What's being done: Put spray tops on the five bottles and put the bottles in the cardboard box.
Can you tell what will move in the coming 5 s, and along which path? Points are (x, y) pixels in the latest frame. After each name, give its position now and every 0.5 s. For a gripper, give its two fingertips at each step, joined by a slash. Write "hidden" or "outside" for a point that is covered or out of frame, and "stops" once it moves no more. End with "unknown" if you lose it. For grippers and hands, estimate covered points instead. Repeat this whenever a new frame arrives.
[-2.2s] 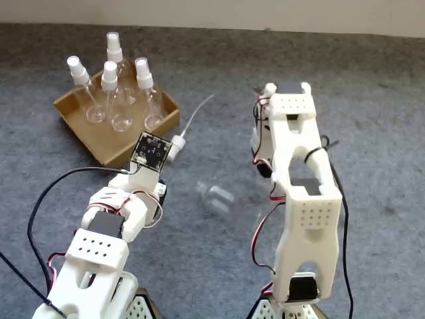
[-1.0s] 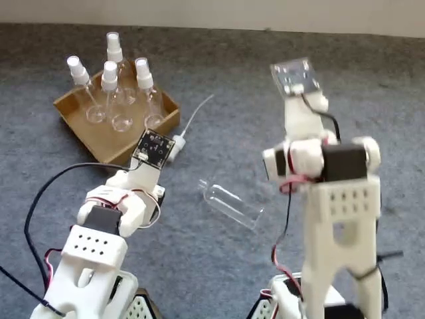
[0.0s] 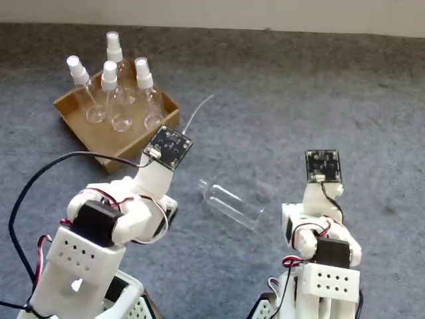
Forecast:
white spray top with tube: (185, 134) (185, 134) (185, 134) (185, 134) (185, 134) (185, 134) (185, 134) (187, 135) (191, 137) (193, 137) hidden
left gripper: (161, 207)/(165, 209) (167, 197)/(171, 199) (187, 196)/(195, 197) (207, 195)/(218, 195) (216, 188)/(231, 190) (178, 159)/(202, 172) (164, 149)/(189, 166) (168, 150)/(188, 165) (174, 150)/(188, 160) (185, 149)/(199, 159) (216, 149)/(230, 159)

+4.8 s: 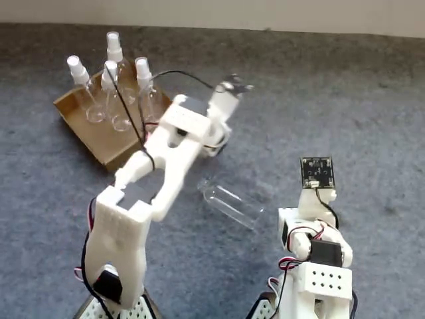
left gripper: (201, 148)/(215, 157) (239, 151)/(252, 161) (231, 148)/(250, 158) (223, 146)/(248, 156) (215, 162)/(242, 166) (205, 183)/(236, 187) (199, 190)/(241, 177) (208, 200)/(247, 182) (214, 208)/(249, 191) (216, 213)/(250, 199) (212, 211)/(244, 201)

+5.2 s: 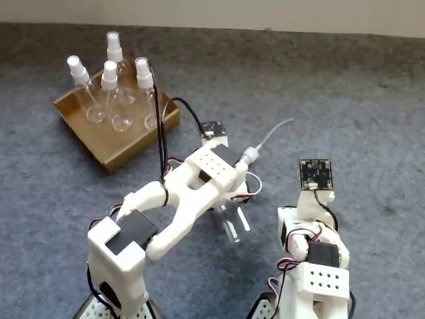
clear plastic bottle: (229, 210) (222, 213) (205, 215) (192, 175) (180, 175) (184, 181) (178, 181) (177, 171) (168, 162) stops
left gripper: (210, 211)/(242, 202) (207, 210)/(239, 207) (194, 205)/(222, 219) (187, 165)/(216, 182) (177, 159)/(211, 177) (181, 164)/(214, 180) (173, 161)/(208, 176) (166, 158)/(206, 166) (154, 150)/(195, 155) stops
right gripper: (299, 219)/(303, 219) (299, 219)/(303, 219) (299, 219)/(303, 219) (299, 219)/(303, 219) (299, 219)/(303, 219) (297, 223)/(302, 223) (297, 224)/(301, 224) (297, 209)/(301, 209) (283, 181)/(288, 180) (276, 166)/(287, 170) (255, 155)/(274, 166)

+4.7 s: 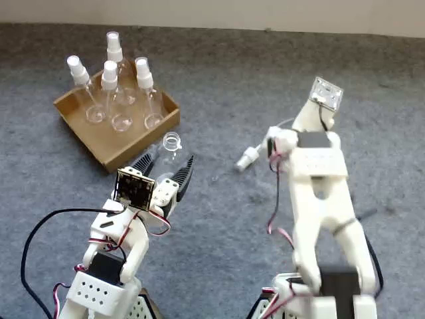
white spray top with tube: (259, 147) (259, 147) (259, 147) (267, 139) (274, 132) (284, 124) (274, 171) (268, 198) (267, 196) stops
right gripper: (274, 159)/(287, 166) (243, 152)/(266, 165) (237, 150)/(260, 164) (250, 150)/(270, 157) (263, 150)/(280, 150) (284, 150)/(298, 142) (284, 191)/(296, 180) (282, 215)/(292, 203) (280, 211)/(295, 199) (278, 191)/(305, 184) (279, 181)/(304, 192)

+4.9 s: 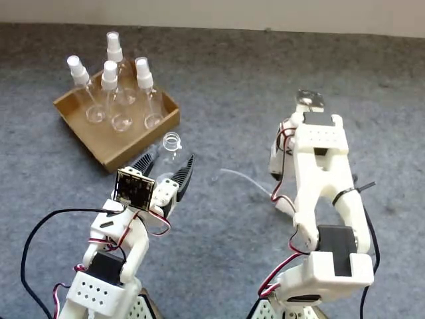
clear plastic bottle: (168, 162) (168, 162) (168, 162) (168, 162) (168, 162) (168, 162) (168, 162) (168, 162) (168, 162) (189, 179) (210, 196)
white spray top with tube: (267, 194) (267, 194) (271, 192) (272, 194) (272, 200) (273, 209) (274, 215) (278, 213) (285, 210) (292, 178) (299, 146)
left gripper: (153, 150)/(193, 155) (153, 150)/(193, 155) (153, 150)/(193, 155) (153, 150)/(193, 155) (153, 150)/(193, 155) (153, 150)/(193, 155) (153, 150)/(193, 155) (153, 150)/(193, 155) (153, 150)/(193, 155) (178, 165)/(215, 176) (202, 181)/(237, 198)
right gripper: (278, 179)/(307, 187) (285, 185)/(294, 211) (286, 186)/(293, 208) (285, 185)/(293, 204) (281, 184)/(295, 200) (278, 189)/(297, 202) (277, 195)/(297, 206) (277, 199)/(296, 205) (276, 201)/(294, 201) (284, 168)/(303, 168) (291, 134)/(313, 134)

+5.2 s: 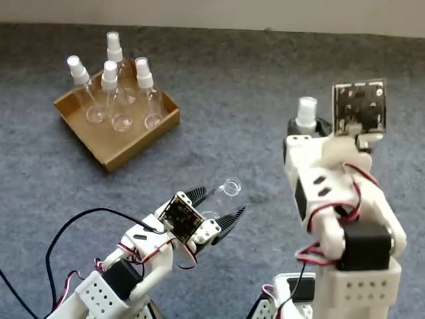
clear plastic bottle: (218, 203) (218, 204) (218, 205) (216, 203) (213, 199) (213, 200) (211, 198) (211, 198) (205, 194) (201, 190) (201, 188)
white spray top with tube: (302, 133) (277, 132) (269, 124) (259, 128) (240, 146) (226, 170) (221, 182) (221, 182) (215, 178) (210, 174) (209, 172)
left gripper: (212, 187)/(246, 207) (212, 187)/(245, 207) (211, 188)/(244, 208) (209, 187)/(242, 206) (203, 182)/(236, 202) (205, 183)/(237, 204) (203, 181)/(237, 199) (203, 181)/(237, 198) (197, 178)/(232, 194) (192, 175)/(228, 190) (190, 174)/(227, 188)
right gripper: (294, 121)/(317, 120) (268, 115)/(295, 115) (266, 101)/(293, 107) (254, 107)/(279, 112) (231, 133)/(256, 132) (217, 164)/(243, 156) (222, 176)/(256, 162) (252, 159)/(281, 149) (254, 162)/(260, 161) (250, 167)/(255, 166) (246, 171)/(251, 169)

